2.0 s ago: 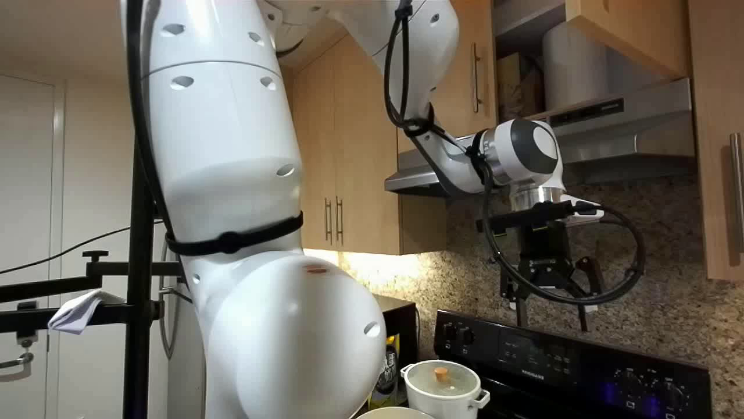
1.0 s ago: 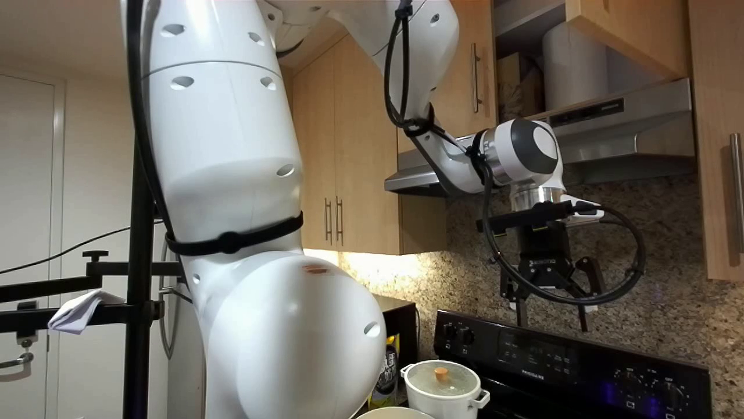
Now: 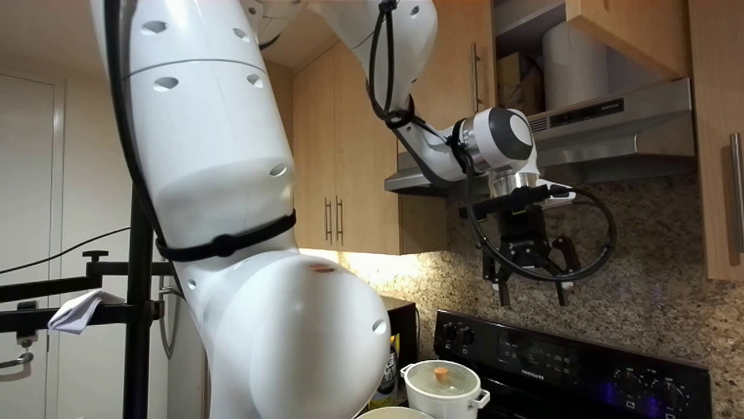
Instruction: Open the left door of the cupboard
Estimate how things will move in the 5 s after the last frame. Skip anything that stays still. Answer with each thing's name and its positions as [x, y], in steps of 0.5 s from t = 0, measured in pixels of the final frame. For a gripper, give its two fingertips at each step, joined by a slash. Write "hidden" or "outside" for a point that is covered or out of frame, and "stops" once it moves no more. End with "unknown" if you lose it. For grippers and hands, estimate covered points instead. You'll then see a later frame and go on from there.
gripper: [564, 307]/[510, 307] [543, 245]/[494, 258] [521, 164]/[482, 193] [479, 121]/[449, 148] [456, 100]/[431, 125] [457, 98]/[431, 123] [456, 91]/[431, 117] [456, 85]/[431, 108] [470, 75]/[445, 96] [468, 83]/[442, 99] [471, 85]/[445, 99]

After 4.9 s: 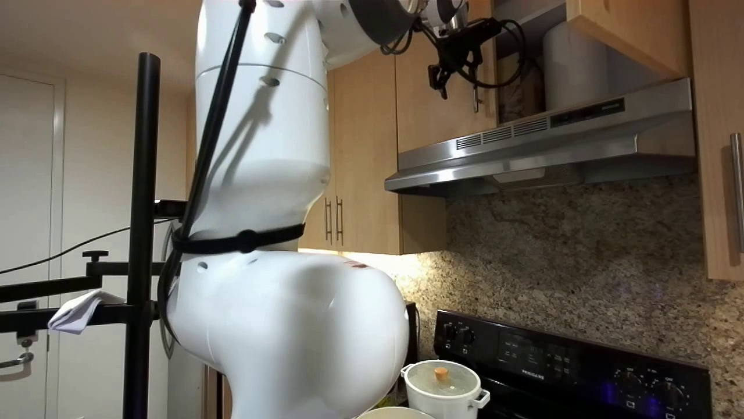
gripper: [472, 83]/[446, 97] [469, 90]/[444, 103] [459, 97]/[435, 108] [457, 81]/[433, 94] [475, 48]/[449, 67] [487, 67]/[462, 85] [486, 85]/[460, 100] [478, 91]/[453, 103] [476, 94]/[449, 103] [474, 93]/[447, 102] [470, 91]/[444, 100]

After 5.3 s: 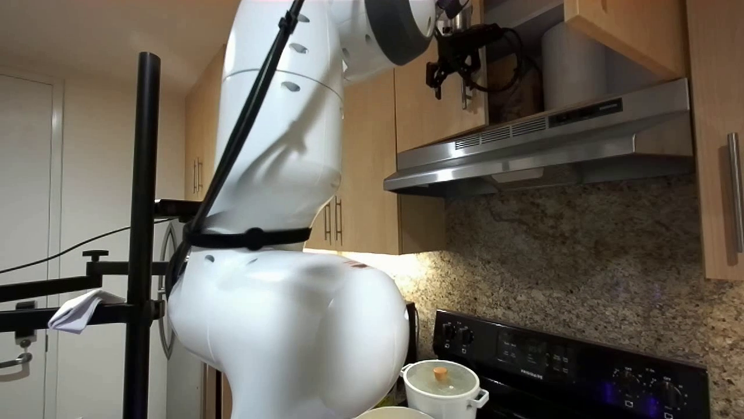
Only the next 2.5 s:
wooden cupboard door with metal handle: [439, 63] [434, 62] [426, 61] [415, 61] [402, 61] [390, 61]
gripper: [465, 87]/[439, 98] [455, 84]/[429, 97] [442, 81]/[416, 98] [417, 77]/[392, 97] [390, 76]/[367, 95] [376, 77]/[354, 96]

